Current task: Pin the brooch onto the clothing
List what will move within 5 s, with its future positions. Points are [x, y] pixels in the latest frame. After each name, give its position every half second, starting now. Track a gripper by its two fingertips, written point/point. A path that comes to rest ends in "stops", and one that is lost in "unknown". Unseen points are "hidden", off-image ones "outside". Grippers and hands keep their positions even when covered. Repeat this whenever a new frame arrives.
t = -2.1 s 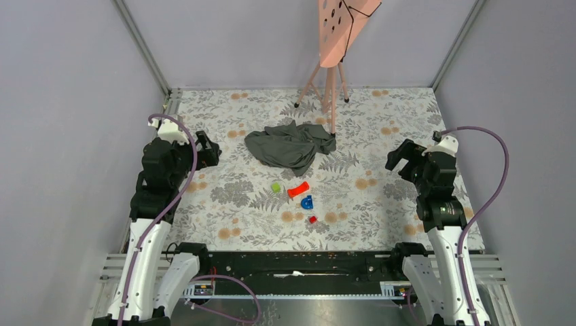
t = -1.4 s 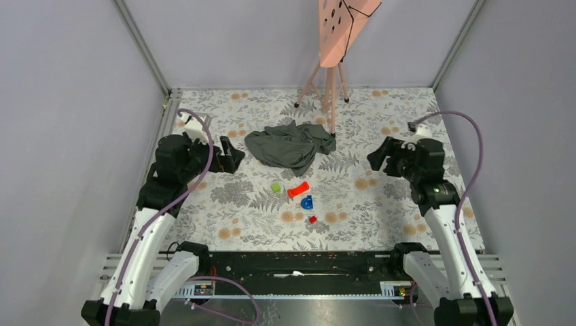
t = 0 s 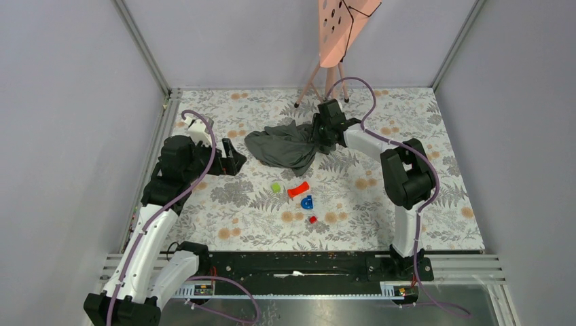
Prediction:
dark grey T-shirt: [290, 146] [292, 146] [296, 146] [319, 163] [325, 167] stops
robot's left gripper: [222, 155]/[245, 157] [222, 155]/[245, 157] [221, 155]/[245, 156] [247, 166]/[266, 164] [268, 156]/[284, 152] [282, 140]/[295, 136] [289, 145]/[290, 145] [276, 135]/[276, 135] [265, 160]/[275, 159] [278, 142]/[289, 139] [282, 145]/[292, 142]
robot's right gripper: [309, 140]/[317, 142] [310, 142]/[311, 142] [332, 131]/[332, 131] [366, 181]/[385, 185] [347, 179]/[364, 182] [343, 182]/[361, 186] [341, 181]/[358, 184] [347, 181]/[364, 185] [343, 184]/[360, 188] stops

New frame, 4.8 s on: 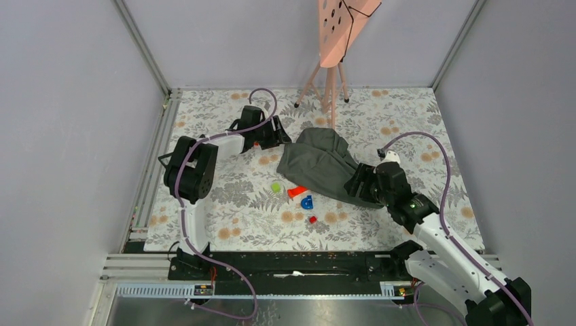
dark grey T-shirt: [325, 167] [325, 167] [325, 167] [321, 170] [312, 177] [305, 183] [305, 183] [307, 173] [320, 141] [320, 134] [314, 105]
robot's left gripper: [280, 144]/[290, 140] [287, 145]/[294, 142] [294, 152]/[294, 152] [285, 143]/[285, 143] [261, 203]/[261, 203] [255, 211]/[255, 211] [255, 209]/[255, 209] [253, 177]/[253, 177] [224, 65]/[224, 65] [242, 59]/[242, 59] [240, 23]/[240, 23]
robot's right gripper: [345, 185]/[362, 189] [345, 186]/[361, 190] [345, 187]/[362, 191] [352, 189]/[369, 192] [344, 188]/[361, 191] [318, 197]/[331, 197] [305, 214]/[313, 211] [321, 194]/[321, 194] [396, 91]/[396, 91] [387, 83]/[387, 83] [381, 50]/[381, 50]

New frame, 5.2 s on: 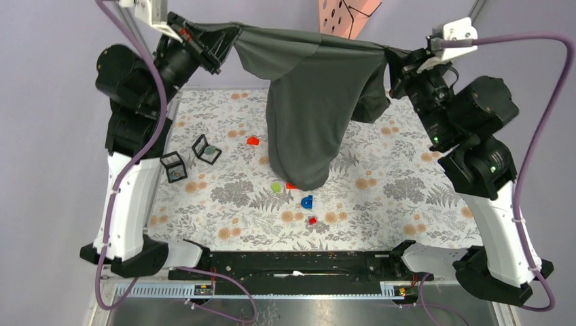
dark grey T-shirt: [312, 91] [319, 146] [328, 183] [332, 199] [332, 199] [332, 199] [332, 198] [328, 190] [322, 187] [313, 175] [306, 180]
robot's left gripper: [237, 24]/[237, 24] [289, 171]/[289, 171] [333, 235]/[335, 239] [309, 177]/[326, 190] [293, 154]/[308, 154] [296, 158]/[311, 158] [303, 159]/[307, 159] [291, 133]/[291, 133] [258, 138]/[258, 138] [245, 137]/[246, 137] [243, 183]/[244, 182]
robot's right gripper: [388, 48]/[388, 48] [371, 150]/[371, 150] [381, 170]/[389, 172] [356, 193]/[369, 193] [333, 221]/[342, 222] [324, 244]/[334, 243] [325, 257]/[333, 256] [331, 253]/[331, 253] [338, 201]/[338, 201] [359, 144]/[359, 144] [352, 186]/[352, 186]

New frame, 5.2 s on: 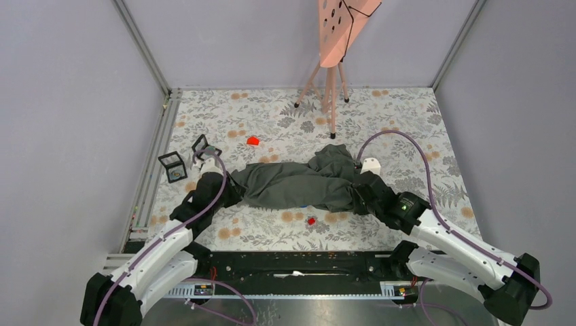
dark grey T-shirt: [304, 183] [304, 183] [307, 184] [309, 186] [311, 188] [311, 188] [308, 186] [304, 176] [304, 134] [315, 140] [314, 144]
robot's left gripper: [239, 191]/[244, 189] [225, 194]/[238, 186] [228, 199]/[236, 193] [235, 190]/[235, 190] [233, 188]/[233, 188] [232, 188]/[232, 188] [232, 188]/[232, 188] [228, 159]/[228, 159] [209, 76]/[209, 76] [192, 64]/[192, 64] [245, 70]/[245, 70]
robot's right gripper: [354, 201]/[354, 201] [355, 205]/[355, 205] [352, 210]/[352, 210] [348, 238]/[355, 238] [347, 231]/[362, 232] [347, 221]/[358, 223] [347, 224]/[352, 226] [344, 187]/[344, 187] [394, 101]/[394, 101] [450, 96]/[450, 96] [389, 80]/[389, 80]

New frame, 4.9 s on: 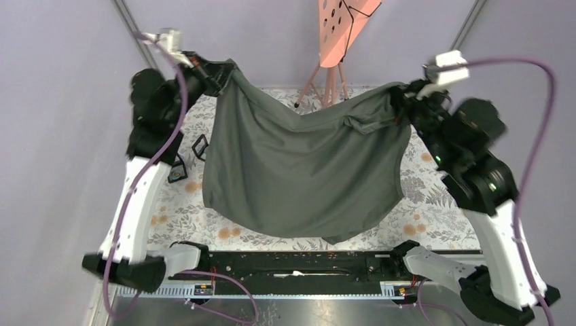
dark grey T-shirt: [303, 166] [333, 112] [334, 148] [328, 168] [328, 168] [328, 168] [328, 168] [328, 172] stops
robot's left gripper: [232, 62]/[232, 62] [244, 42]/[244, 42] [248, 166]/[250, 165] [235, 176]/[253, 169] [235, 164]/[254, 163] [219, 162]/[242, 162] [215, 163]/[240, 162] [214, 163]/[239, 162] [213, 161]/[238, 159] [206, 159]/[228, 156] [211, 153]/[229, 148]
robot's right gripper: [393, 84]/[393, 84] [407, 62]/[407, 62] [386, 183]/[387, 183] [365, 195]/[385, 205] [346, 206]/[365, 210] [355, 220]/[370, 222] [360, 230]/[363, 230] [356, 238]/[356, 238] [341, 216]/[365, 216] [344, 185]/[367, 187] [333, 186]/[355, 187]

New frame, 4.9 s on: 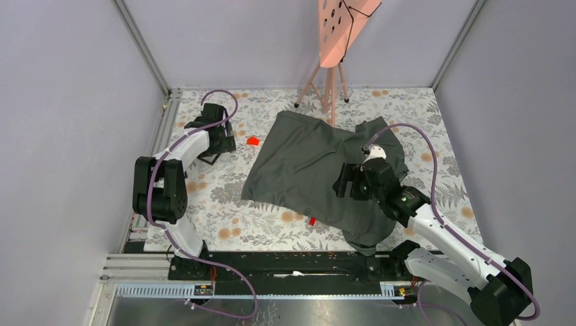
robot's left gripper: [211, 154]/[229, 150] [209, 156]/[224, 145] [206, 153]/[217, 141] [206, 156]/[217, 144] [206, 154]/[216, 144] [204, 157]/[213, 146] [206, 154]/[212, 147] [207, 152]/[211, 147] [208, 150]/[209, 149] [208, 150]/[208, 149] [218, 141]/[219, 141]

